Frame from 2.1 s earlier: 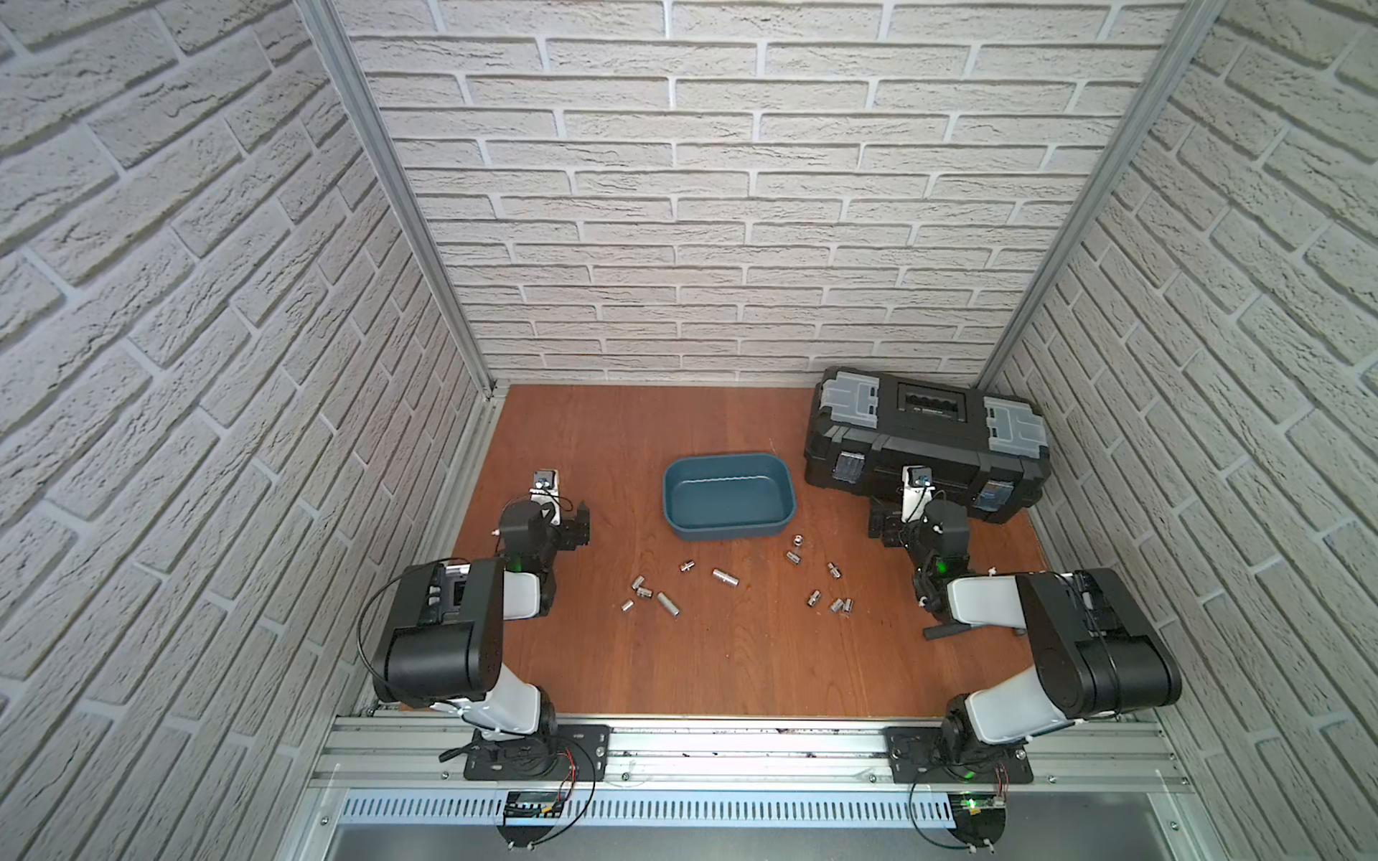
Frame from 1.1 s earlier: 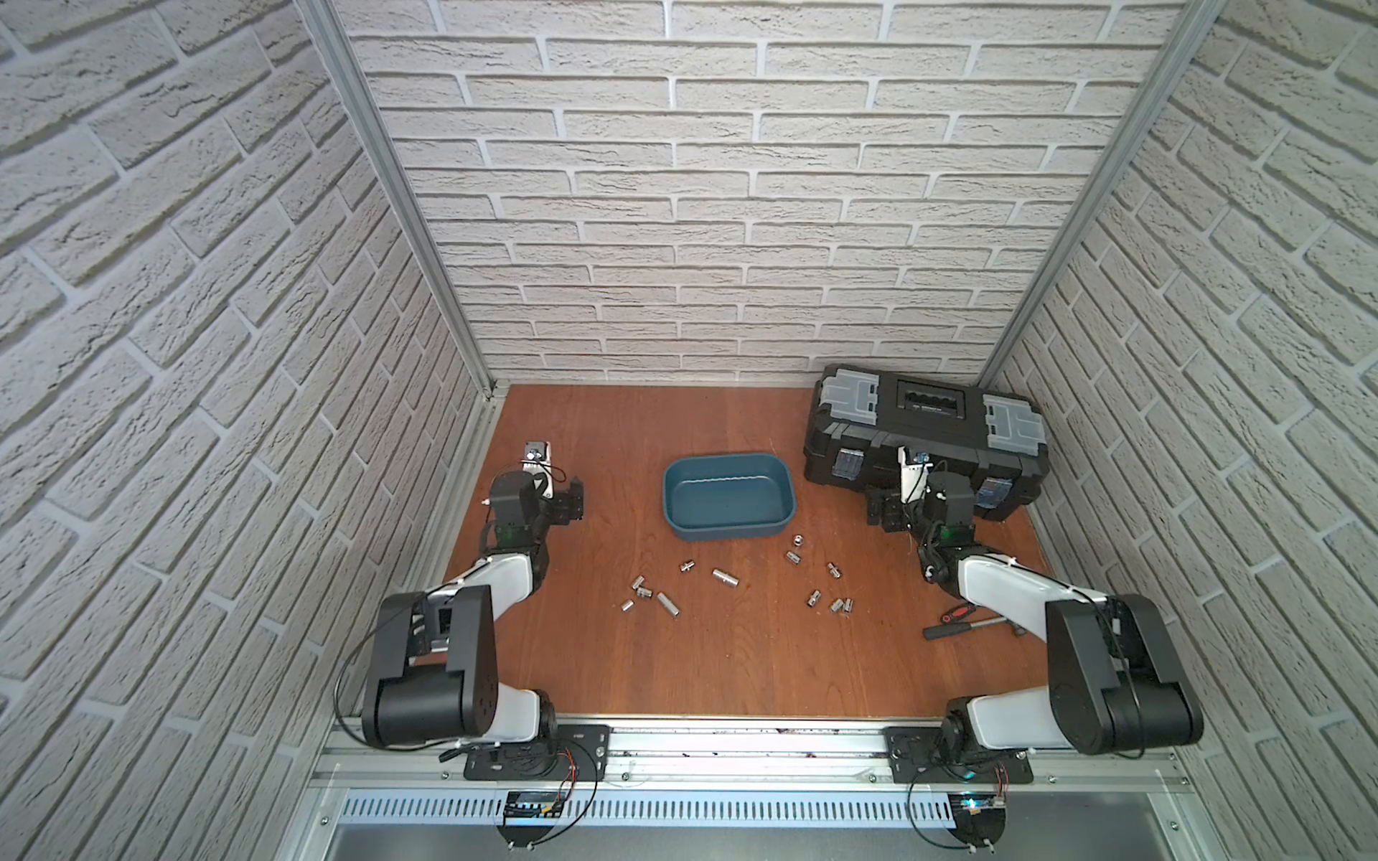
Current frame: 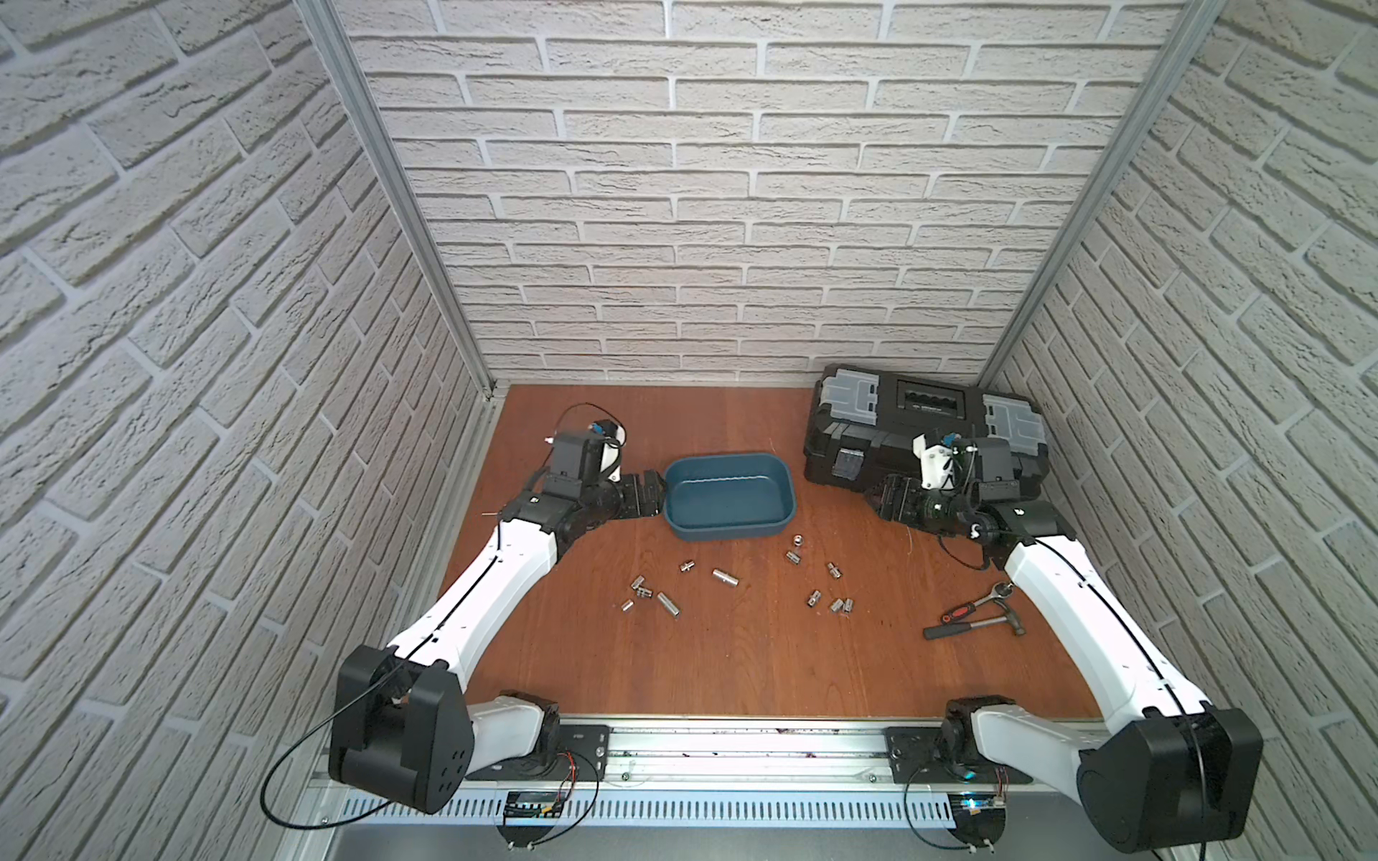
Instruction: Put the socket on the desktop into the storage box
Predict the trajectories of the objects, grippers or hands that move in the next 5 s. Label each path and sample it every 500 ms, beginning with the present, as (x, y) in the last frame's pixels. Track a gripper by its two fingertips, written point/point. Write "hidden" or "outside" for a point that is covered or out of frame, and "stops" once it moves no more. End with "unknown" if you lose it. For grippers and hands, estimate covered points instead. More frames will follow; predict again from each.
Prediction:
small silver socket: (833, 570) (833, 570) (833, 570) (833, 570) (833, 570) (833, 570) hidden hidden hidden hidden (760, 512)
robot's left gripper: (619, 492)/(665, 487) (671, 531)/(717, 536) (685, 540)/(730, 549) (683, 542)/(728, 550) (682, 546)/(727, 552) (681, 547)/(727, 552) (682, 547)/(728, 553) (670, 540)/(717, 542) (642, 527)/(688, 522) stops
robot's right gripper: (865, 496)/(897, 506) (836, 545)/(865, 547) (829, 551)/(855, 550) (827, 565)/(850, 562) (826, 569)/(847, 567) (826, 572)/(846, 570) (828, 577)/(837, 576) (817, 558)/(826, 556) (782, 505)/(790, 504) (757, 501)/(765, 500) (756, 511)/(769, 509)

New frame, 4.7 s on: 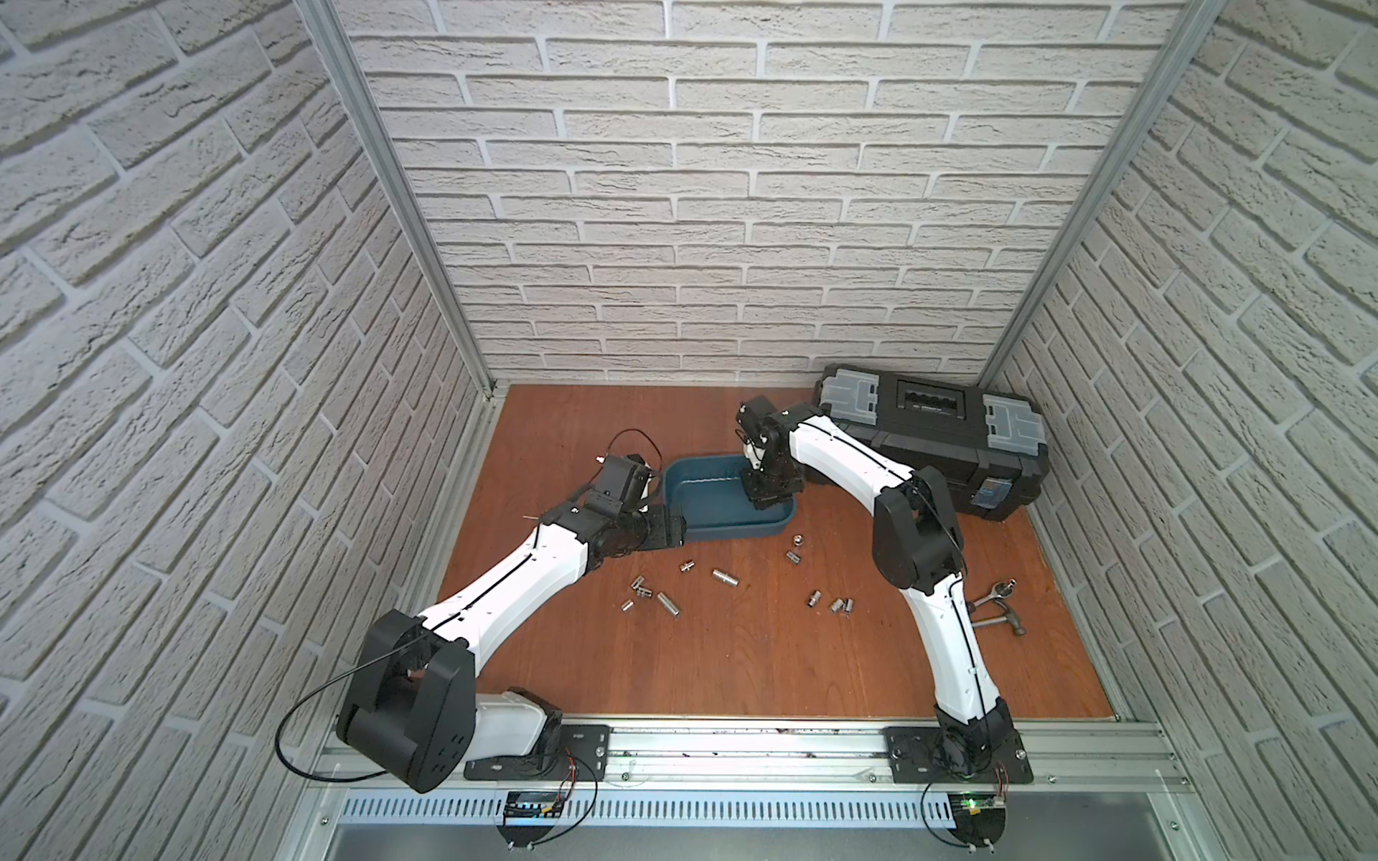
robot's left gripper: (638, 533)/(684, 527) (637, 536)/(683, 529) (667, 530)/(712, 530) (713, 529)/(756, 539) (725, 537)/(767, 552) (731, 544)/(772, 562) stops
robot's right gripper: (758, 507)/(765, 506) (755, 510)/(771, 507) (769, 497)/(788, 494) (815, 544)/(837, 542) (827, 564)/(851, 563) (836, 583)/(860, 584) (841, 593)/(862, 595) (845, 599)/(863, 600) (845, 601)/(860, 602) stops

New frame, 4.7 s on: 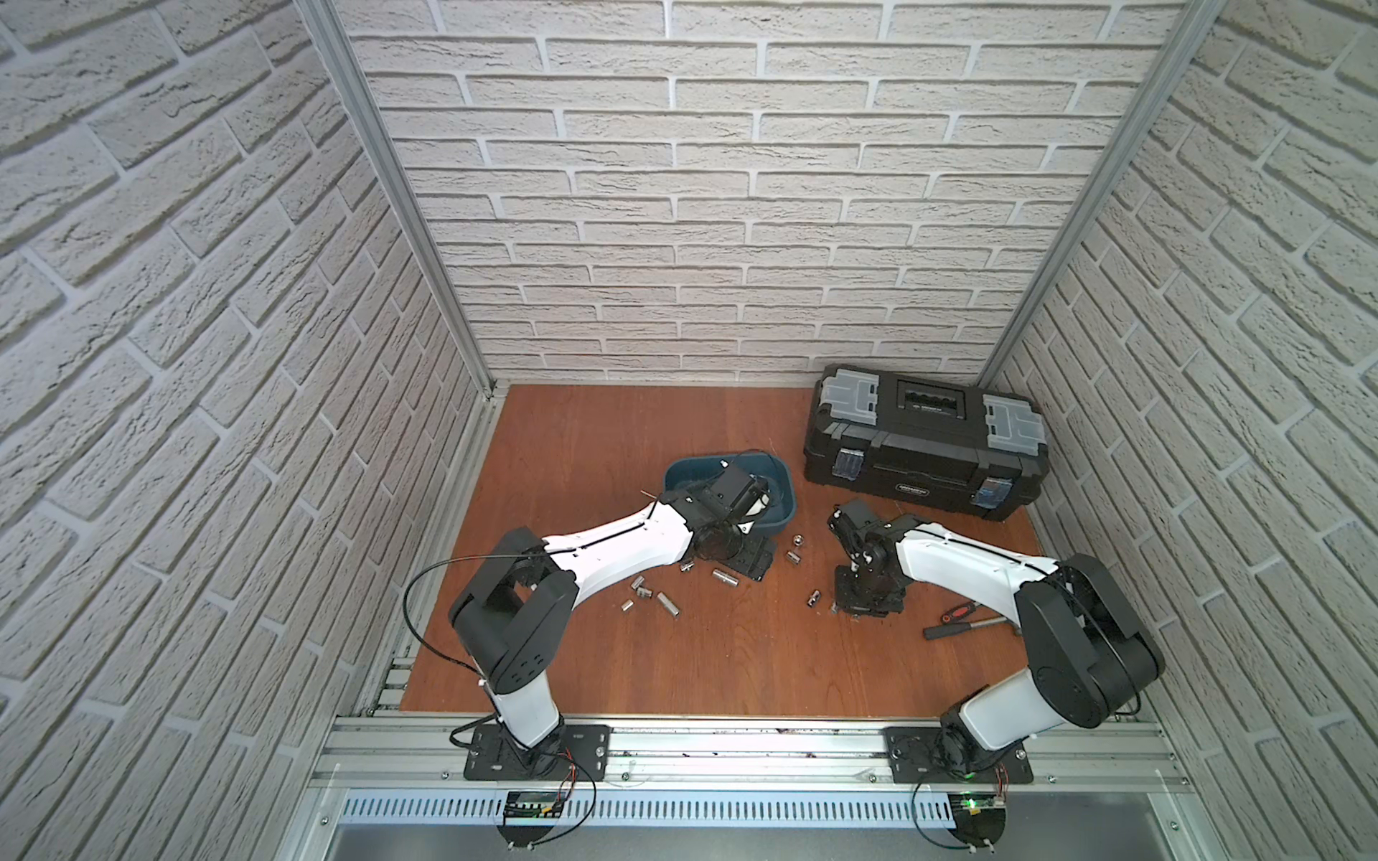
robot's left gripper: (729, 545)/(770, 565) (729, 544)/(770, 563) (714, 536)/(756, 550) (676, 533)/(721, 541) (635, 546)/(682, 547) (616, 563)/(663, 559) (609, 574)/(656, 568) (607, 580)/(654, 573) (605, 588)/(648, 581) (605, 599)/(642, 590) (608, 611)/(639, 601)
robot's right gripper: (849, 611)/(859, 612) (849, 610)/(858, 611) (834, 569)/(843, 570) (792, 518)/(800, 518) (757, 499)/(765, 499) (749, 503)/(757, 503) (746, 505)/(758, 504) (749, 511)/(763, 510) (750, 496)/(765, 495) (770, 519)/(786, 518) (778, 534)/(795, 532)

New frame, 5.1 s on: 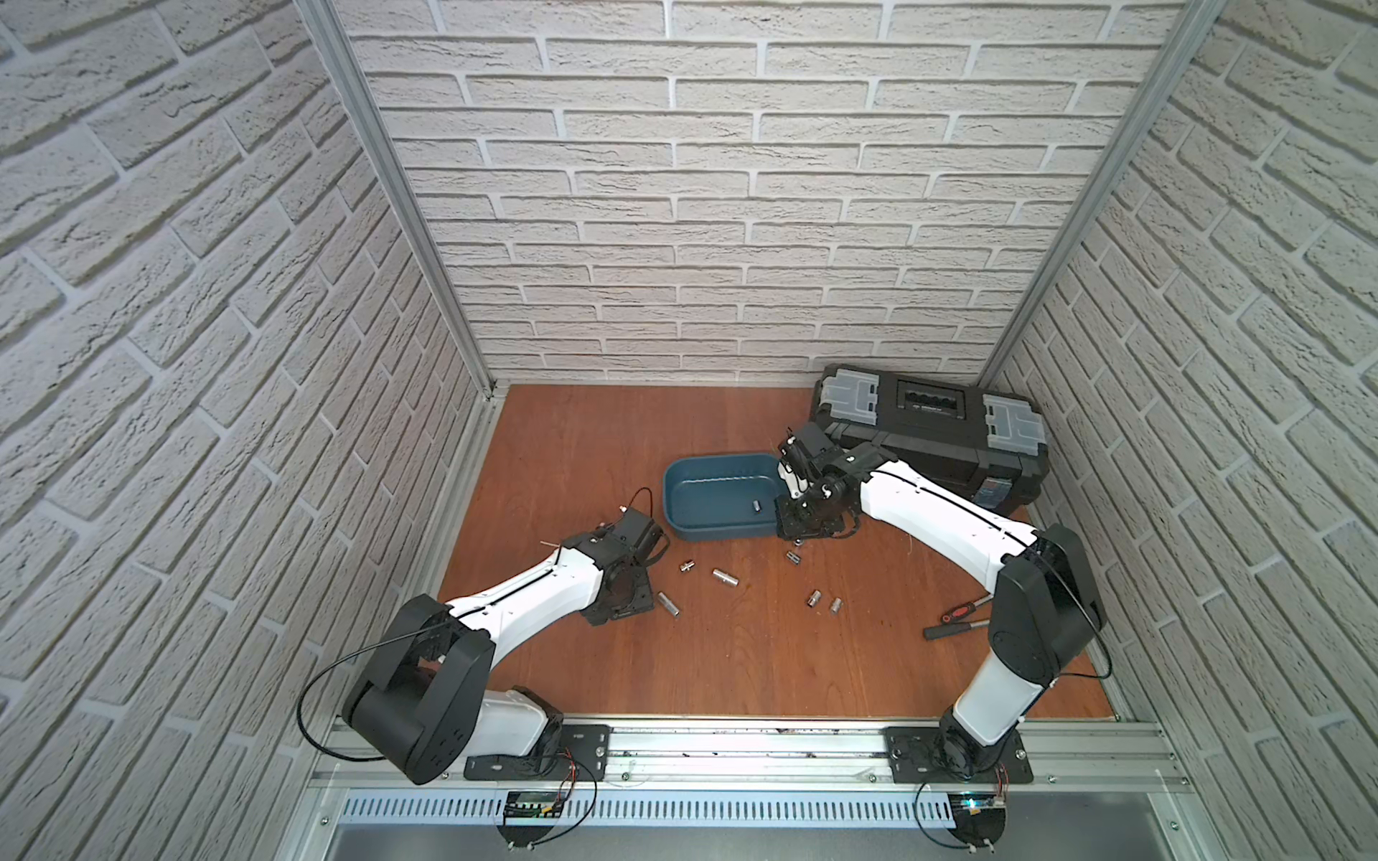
robot's left gripper: (609, 611)/(639, 601) (610, 614)/(636, 606) (610, 614)/(635, 606) (612, 612)/(626, 607) (615, 595)/(628, 591) (645, 535)/(658, 532) (674, 497)/(686, 495) (685, 489)/(698, 487) (683, 491)/(701, 489) (674, 494)/(699, 491) (649, 527)/(676, 525)
robot's right gripper: (778, 534)/(795, 533) (778, 533)/(794, 532) (777, 532)/(793, 531) (777, 532)/(793, 531) (776, 532)/(793, 531) (776, 539)/(792, 538) (775, 548)/(791, 546) (774, 552)/(790, 550) (774, 552)/(791, 550) (767, 553)/(785, 551) (745, 556)/(762, 551)

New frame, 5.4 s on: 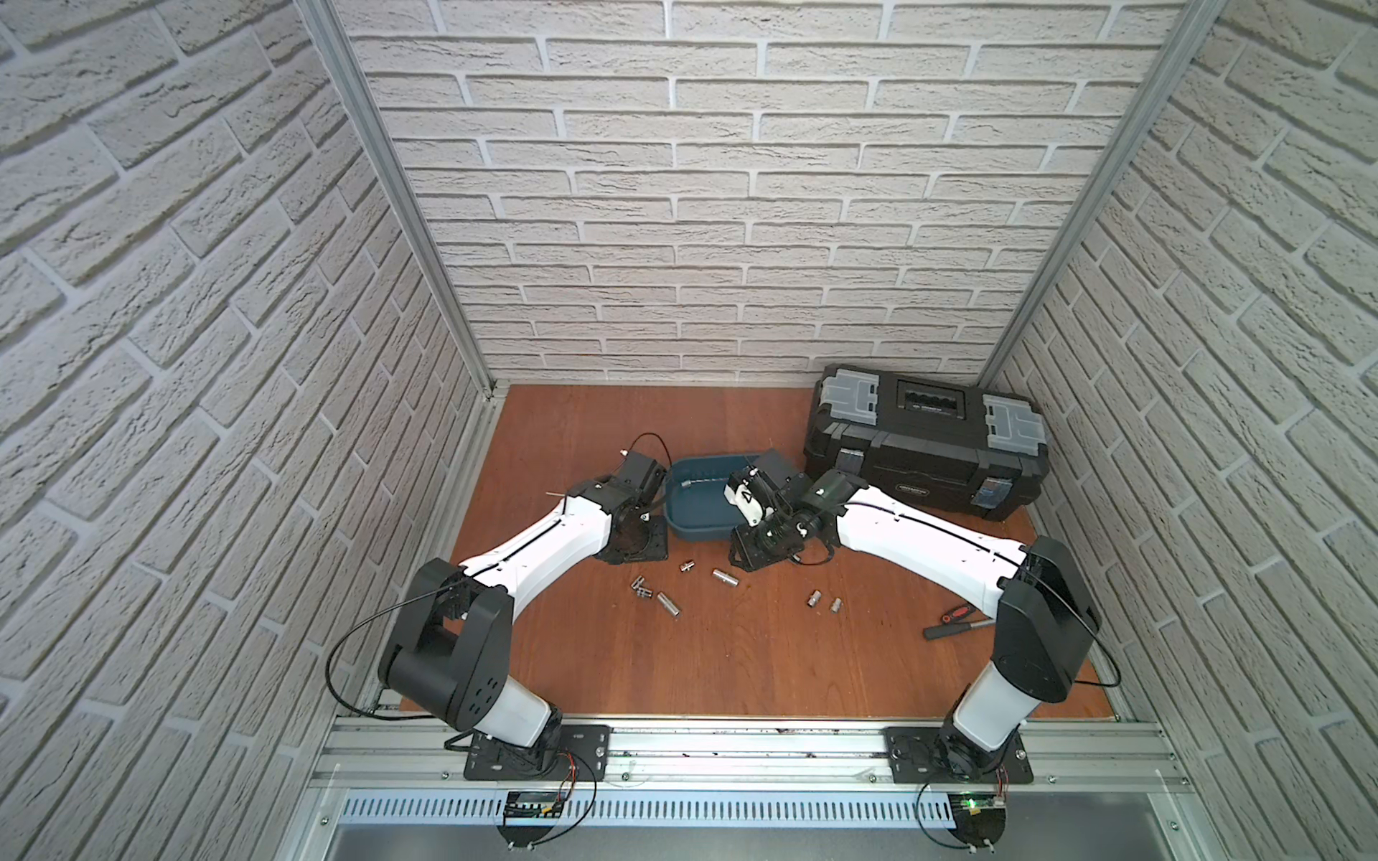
small silver socket: (637, 581) hidden hidden hidden hidden hidden hidden hidden hidden hidden (700, 505)
stubby silver socket: (644, 592) (644, 592) (644, 592) (644, 593) (643, 597) (641, 603) (640, 606) (638, 610) (636, 618) (633, 625) (630, 631)
robot's left gripper: (633, 553)/(662, 550) (628, 572)/(652, 570) (626, 579)/(646, 578) (624, 582)/(638, 581) (625, 587)/(634, 586) (627, 576)/(636, 575) (632, 552)/(641, 551) (646, 520)/(655, 518) (673, 494)/(681, 492) (691, 493)/(700, 492) (687, 506)/(704, 505)

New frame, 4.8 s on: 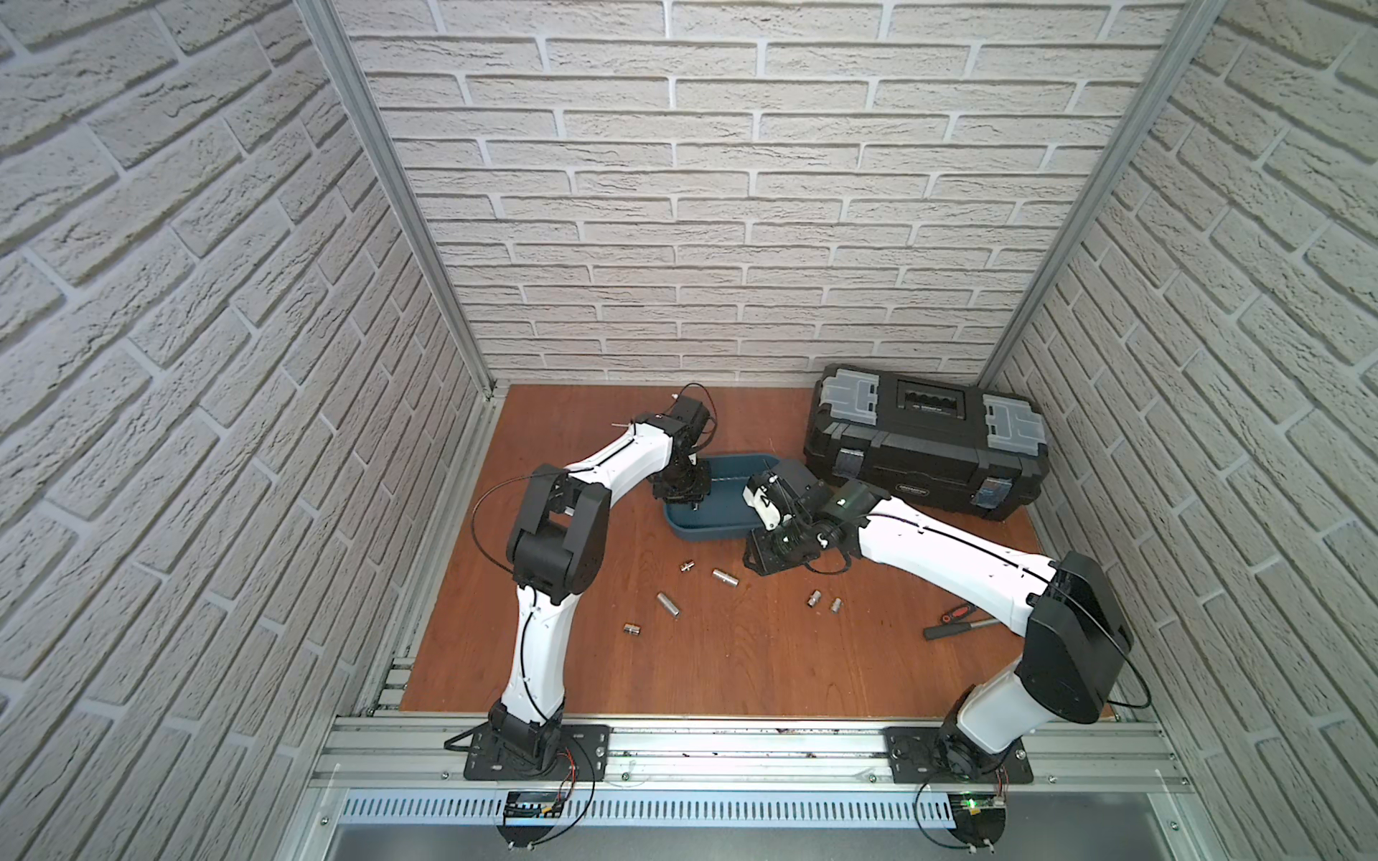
robot's left gripper: (690, 502)/(702, 501) (687, 505)/(708, 504) (658, 512)/(684, 511) (633, 570)/(662, 566) (608, 625)/(640, 617) (618, 638)/(651, 627) (614, 640)/(647, 632) (613, 644)/(643, 637) (618, 646)/(640, 642) (621, 645)/(638, 642) (635, 607)/(651, 604)

